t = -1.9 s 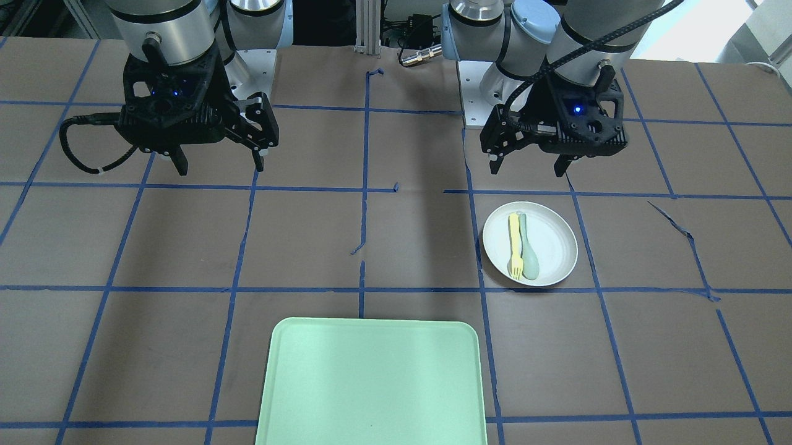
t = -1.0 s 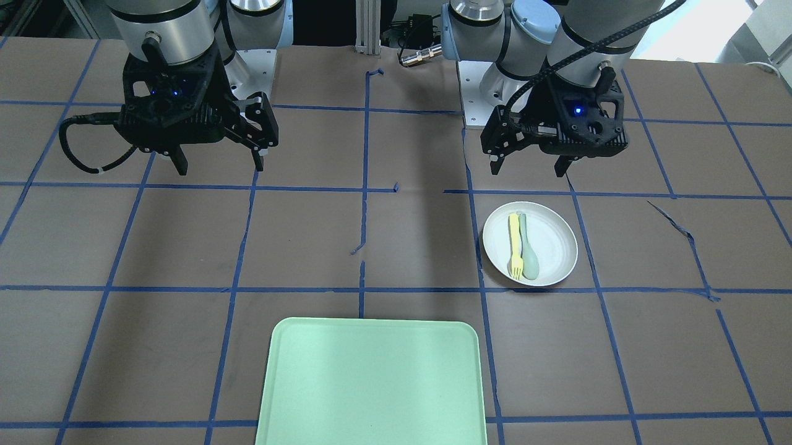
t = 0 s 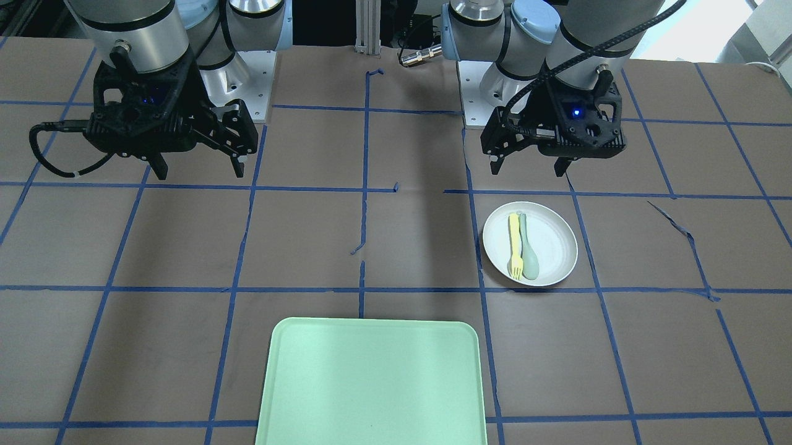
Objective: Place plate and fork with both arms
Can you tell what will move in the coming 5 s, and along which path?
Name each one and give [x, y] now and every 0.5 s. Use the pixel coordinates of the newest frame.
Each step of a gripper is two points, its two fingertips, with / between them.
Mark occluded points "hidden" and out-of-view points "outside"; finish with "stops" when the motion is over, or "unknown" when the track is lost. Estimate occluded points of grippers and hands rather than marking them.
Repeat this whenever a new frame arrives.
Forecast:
white round plate: [530, 244] [530, 244] [530, 244] [530, 244] [530, 244] [530, 244] [530, 245] [518, 258] [483, 295] [433, 367] [406, 392]
yellow plastic fork: [515, 245] [515, 245] [515, 245] [515, 245] [515, 245] [515, 245] [515, 247] [503, 259] [468, 297] [418, 371] [392, 399]
pale green spoon: [528, 246] [528, 246] [528, 246] [528, 246] [528, 246] [528, 247] [528, 248] [517, 260] [482, 296] [433, 365] [407, 391]
robot's left gripper: [554, 173]/[495, 171] [553, 173]/[495, 171] [553, 174]/[495, 171] [569, 198]/[516, 198] [590, 236]/[549, 237] [582, 241]/[554, 241] [568, 242]/[560, 242] [565, 251]/[562, 251] [532, 288]/[530, 287] [484, 363]/[483, 363] [443, 396]/[442, 396]

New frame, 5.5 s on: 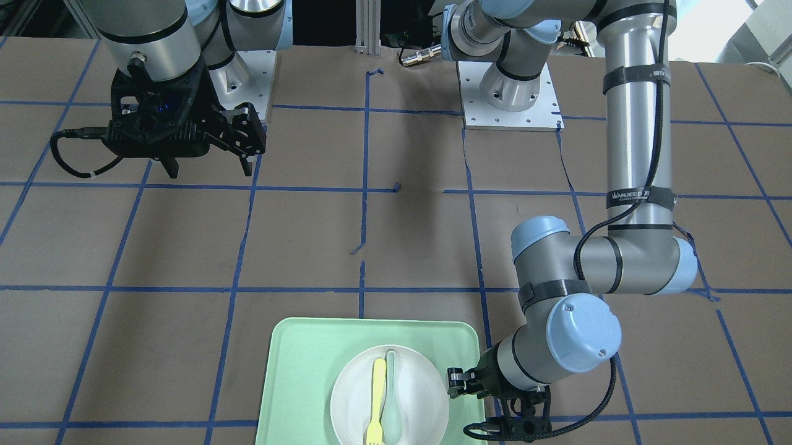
robot's left gripper: [472, 391]/[452, 391] [538, 292]/[483, 292] [547, 182]/[489, 181] [545, 169]/[489, 168] stops
robot's right gripper: [248, 172]/[180, 174] [248, 172]/[180, 174] [248, 173]/[180, 175] [265, 201]/[197, 204] [341, 313]/[279, 314] [379, 389]/[326, 381] [387, 397]/[342, 392] [385, 389]/[345, 388] [381, 389]/[345, 388] [388, 387]/[353, 387] [386, 387]/[353, 387]

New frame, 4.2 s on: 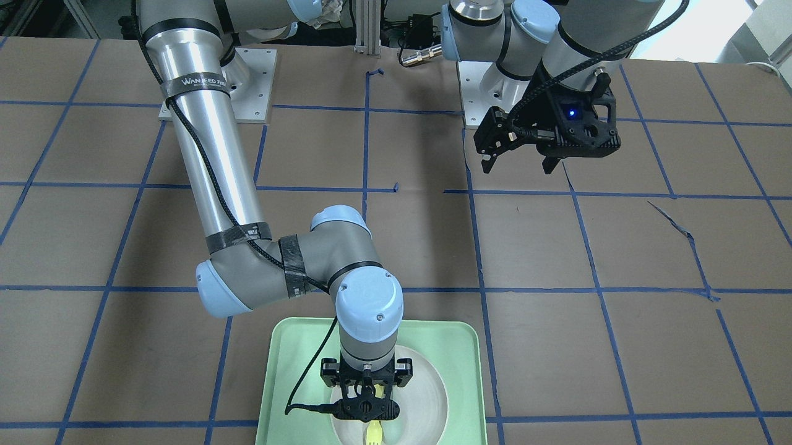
yellow plastic fork: [376, 405] [376, 405] [376, 405] [375, 404] [369, 402] [349, 401] [329, 401] [313, 400] [304, 397] stops
robot's right gripper: [384, 388]/[348, 388] [387, 387]/[354, 387] [386, 387]/[353, 388] [382, 387]/[357, 388] [378, 383]/[360, 384] [376, 382]/[364, 383] [347, 384]/[335, 384] [320, 375]/[308, 376] [314, 372]/[301, 373] [317, 364]/[273, 367] [289, 266]/[225, 268]

